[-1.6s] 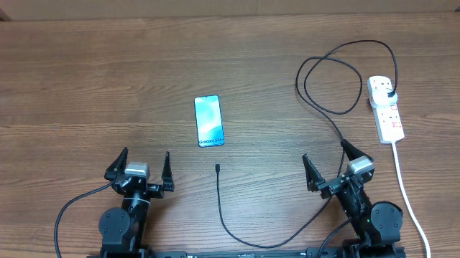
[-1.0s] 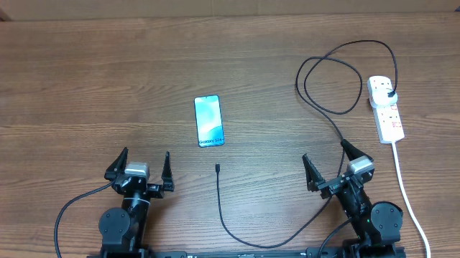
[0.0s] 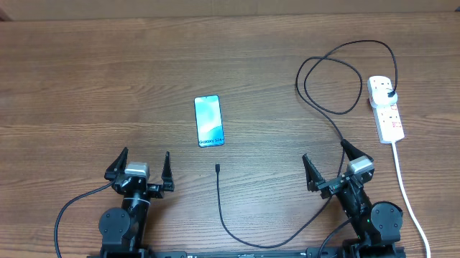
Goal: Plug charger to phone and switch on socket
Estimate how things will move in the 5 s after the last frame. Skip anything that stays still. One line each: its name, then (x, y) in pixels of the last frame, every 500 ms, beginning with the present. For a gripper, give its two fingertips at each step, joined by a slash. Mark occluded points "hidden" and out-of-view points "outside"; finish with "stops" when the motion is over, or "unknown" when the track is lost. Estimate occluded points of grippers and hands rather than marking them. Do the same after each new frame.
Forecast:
robot's left gripper: (129, 149)/(168, 154) (129, 149)/(168, 154) (129, 149)/(168, 154) (134, 150)/(172, 155) (131, 161)/(171, 166) (139, 142)/(177, 145) (147, 128)/(183, 122) (172, 127)/(172, 127) (176, 125)/(197, 121) (167, 113)/(200, 106) (164, 109)/(197, 102)

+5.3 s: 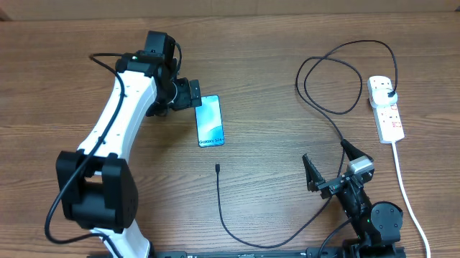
blue-screen smartphone: (209, 121) (209, 121) (209, 121) (209, 121) (209, 121) (207, 125) (204, 129) (204, 135) (207, 140) stops
robot's left gripper: (164, 110)/(197, 103) (176, 119)/(207, 113) (183, 111)/(213, 104) (189, 110)/(220, 106) (192, 116)/(223, 112) (190, 124)/(220, 120) (190, 130)/(215, 127) (192, 138)/(217, 136) (194, 143)/(221, 141) (193, 142)/(224, 141) (194, 140)/(225, 139)

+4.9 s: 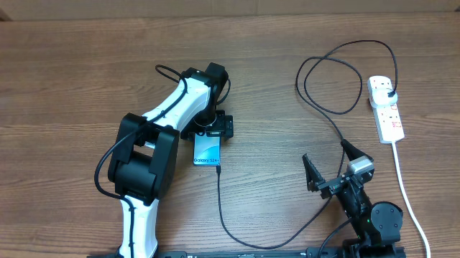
robot's left gripper: (194, 140)/(225, 139) (193, 140)/(225, 139) (192, 139)/(224, 139) (189, 141)/(221, 141) (190, 138)/(222, 138) (191, 136)/(223, 136) (194, 133)/(222, 133) stops

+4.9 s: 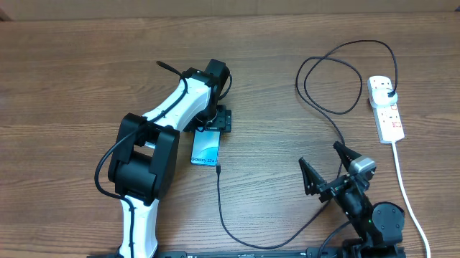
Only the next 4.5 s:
robot's left gripper: (195, 130)/(223, 131) (195, 131)/(223, 132) (192, 135)/(222, 136) (193, 132)/(224, 133) (193, 132)/(224, 133) (195, 134)/(223, 135) (197, 135)/(223, 137) (196, 136)/(226, 138) stops
robot's right gripper: (303, 159)/(335, 143) (317, 142)/(352, 133) (296, 143)/(323, 125) (307, 115)/(332, 123) (287, 121)/(310, 129) (280, 126)/(300, 134) (271, 139)/(291, 148) (256, 149)/(278, 156) stops

